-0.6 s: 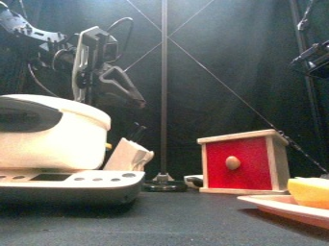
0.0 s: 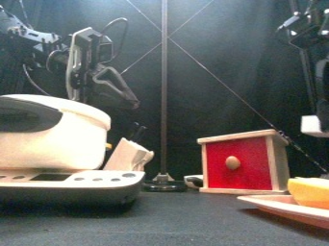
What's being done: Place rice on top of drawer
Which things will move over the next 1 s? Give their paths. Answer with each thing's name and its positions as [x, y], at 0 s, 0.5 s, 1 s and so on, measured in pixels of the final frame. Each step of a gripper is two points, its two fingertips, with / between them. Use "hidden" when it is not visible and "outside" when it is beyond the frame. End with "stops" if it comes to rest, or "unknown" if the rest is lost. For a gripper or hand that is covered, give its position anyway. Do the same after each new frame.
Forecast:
white rice container: [327, 127] [275, 102] [253, 116]
right gripper: [323, 131]/[327, 126] [262, 105]/[279, 101] [243, 118]/[258, 115]

